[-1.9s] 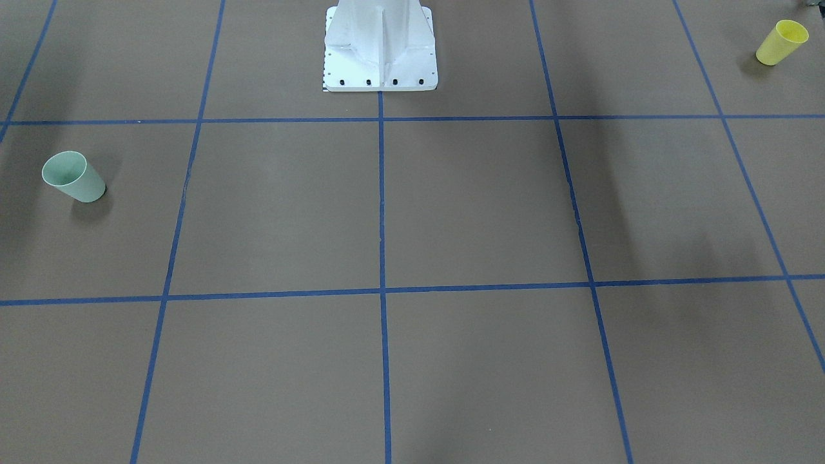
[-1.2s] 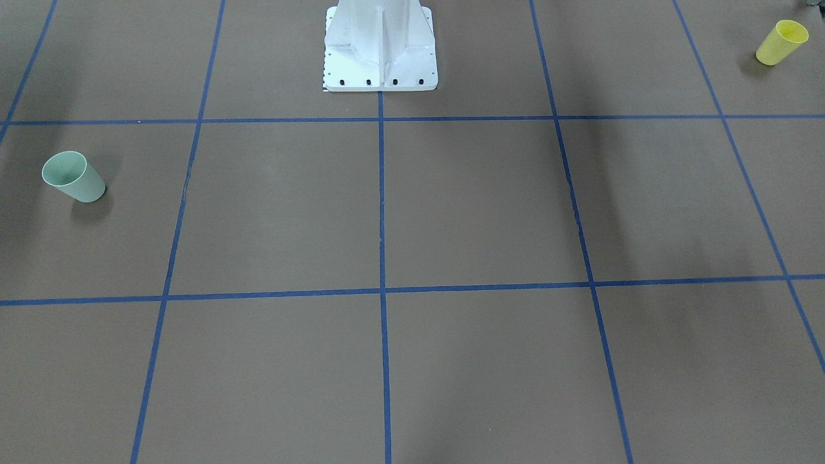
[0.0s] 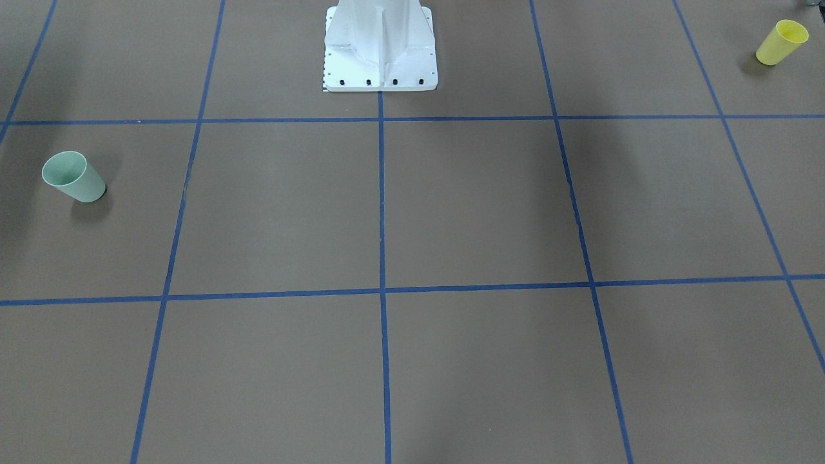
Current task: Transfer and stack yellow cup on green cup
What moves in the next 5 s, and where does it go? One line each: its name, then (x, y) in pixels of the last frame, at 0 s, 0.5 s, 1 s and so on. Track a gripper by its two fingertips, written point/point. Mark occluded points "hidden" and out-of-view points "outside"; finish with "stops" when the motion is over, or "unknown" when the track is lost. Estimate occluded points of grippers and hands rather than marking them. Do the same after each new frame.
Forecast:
robot's left gripper: outside outside outside outside outside outside outside (802, 59)/outside (772, 57)/(806, 73) (770, 43)/(804, 56) (778, 39)/(812, 52)

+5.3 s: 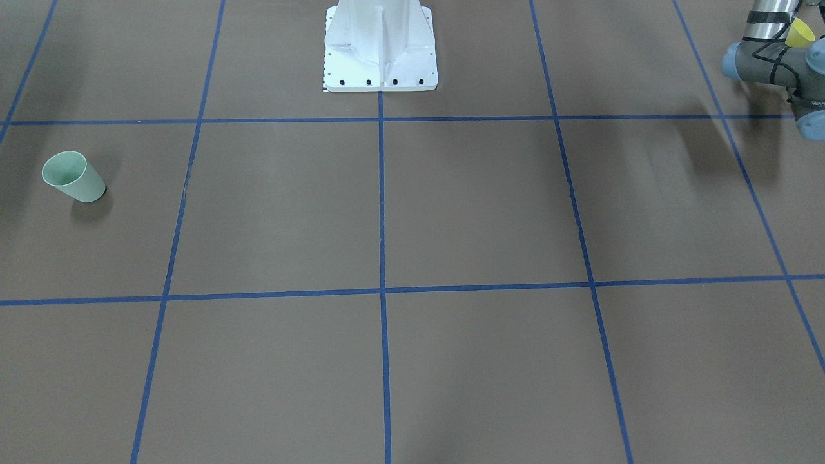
yellow cup: (789, 40) (790, 39) (792, 36) (799, 28) (803, 23) hidden hidden hidden hidden hidden hidden
robot's left gripper: (780, 38)/(813, 50) (779, 36)/(810, 48) (782, 33)/(810, 45) (789, 27)/(808, 39) (810, 14)/outside outside outside outside outside outside outside

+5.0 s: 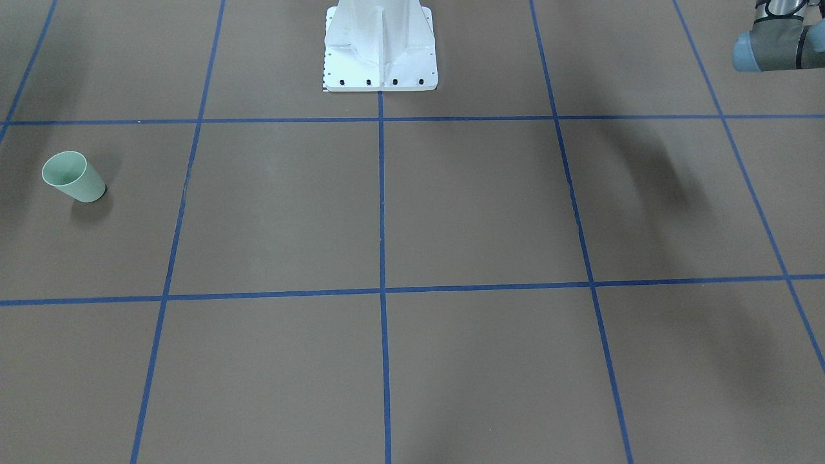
yellow cup: hidden (824, 206) (753, 188) (636, 158) (520, 129) (474, 122) (442, 121) (411, 119) (394, 114) (387, 113) (384, 113)
robot's left gripper: outside outside (817, 206)/(771, 190) (661, 182)/(628, 150) (529, 148)/(513, 113) (477, 141)/(466, 105) (449, 147)/(439, 111) (420, 140)/(412, 104) (410, 136)/(401, 99) (394, 132)/(387, 97) (393, 130)/(386, 97)
robot's right gripper: outside outside outside outside outside outside outside (131, 144)/(70, 175) (271, 137)/(213, 163) (326, 119)/(267, 137) (351, 109)/(293, 124)

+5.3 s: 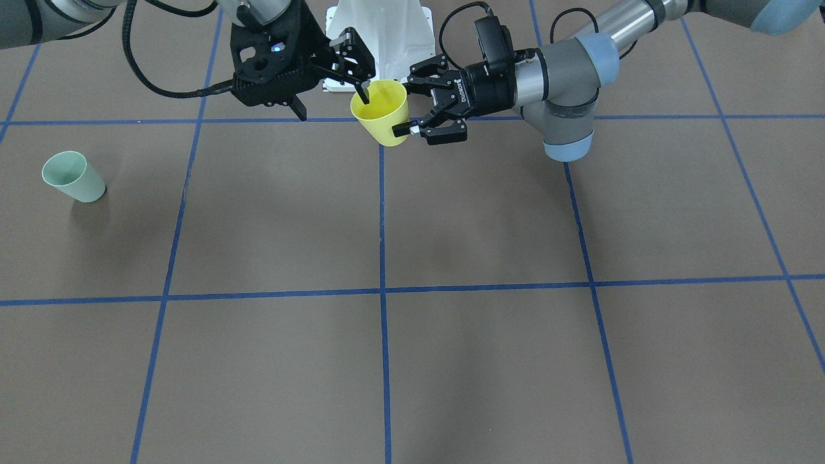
yellow cup: (382, 113) (382, 113) (382, 113) (382, 113) (381, 114) (379, 115) (358, 129) (314, 160) (260, 178) (203, 192) (159, 192)
robot's left gripper: (393, 130)/(386, 97) (393, 130)/(386, 97) (393, 130)/(386, 97) (393, 130)/(386, 97) (394, 130)/(387, 97) (392, 129)/(386, 99) (395, 131)/(387, 94) (406, 143)/(394, 97) (453, 201)/(430, 158) (589, 281)/(544, 245) (766, 294)/(705, 268)
robot's right gripper: (364, 101)/(307, 117) (373, 103)/(318, 119) (374, 112)/(325, 127) (376, 111)/(333, 126) (372, 115)/(341, 127) (358, 125)/(355, 127) (354, 129)/(350, 130) (302, 162)/(300, 162) (215, 199)/(213, 199) (164, 205)/(161, 205) (145, 199)/(143, 199)

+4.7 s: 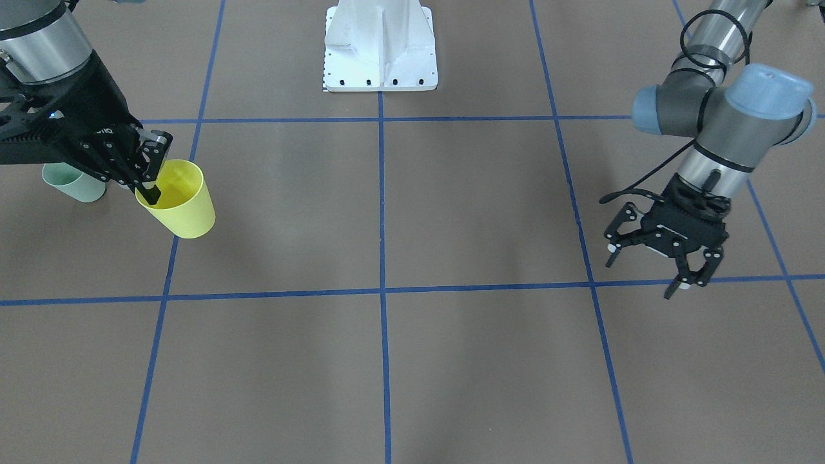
yellow cup: (178, 198) (143, 187) (107, 175) (41, 152) (31, 152) (34, 155) (43, 158) (52, 161) (61, 163) (67, 166) (68, 168)
robot's left gripper: (665, 296)/(612, 267) outside/(780, 255) outside outside outside stops
robot's right gripper: (155, 201)/(152, 201) (138, 195)/(135, 195) (85, 179)/(83, 179) (14, 159)/(11, 160) outside (7, 163)/(4, 163) (28, 164)/(26, 164) (32, 159)/(30, 160) (30, 159)/(28, 159) (44, 157)/(28, 160) (47, 155)/(1, 165)

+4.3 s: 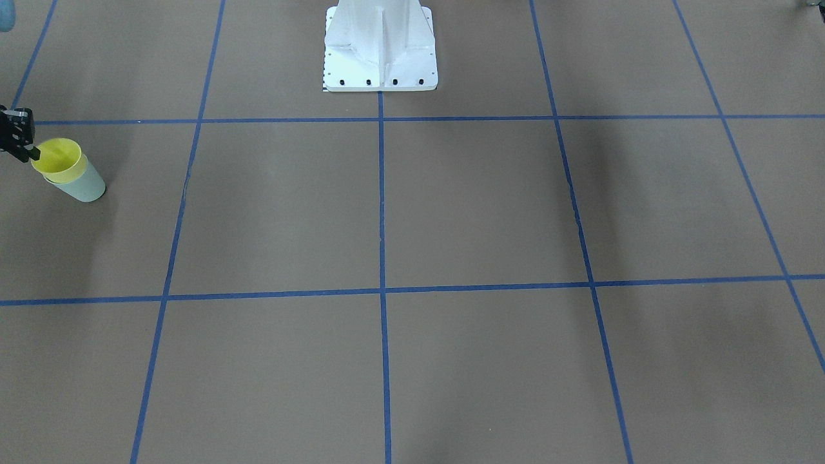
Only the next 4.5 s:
robot's right gripper: (36, 158)/(31, 159) (53, 154)/(17, 162) (2, 162)/outside outside outside outside outside outside stops

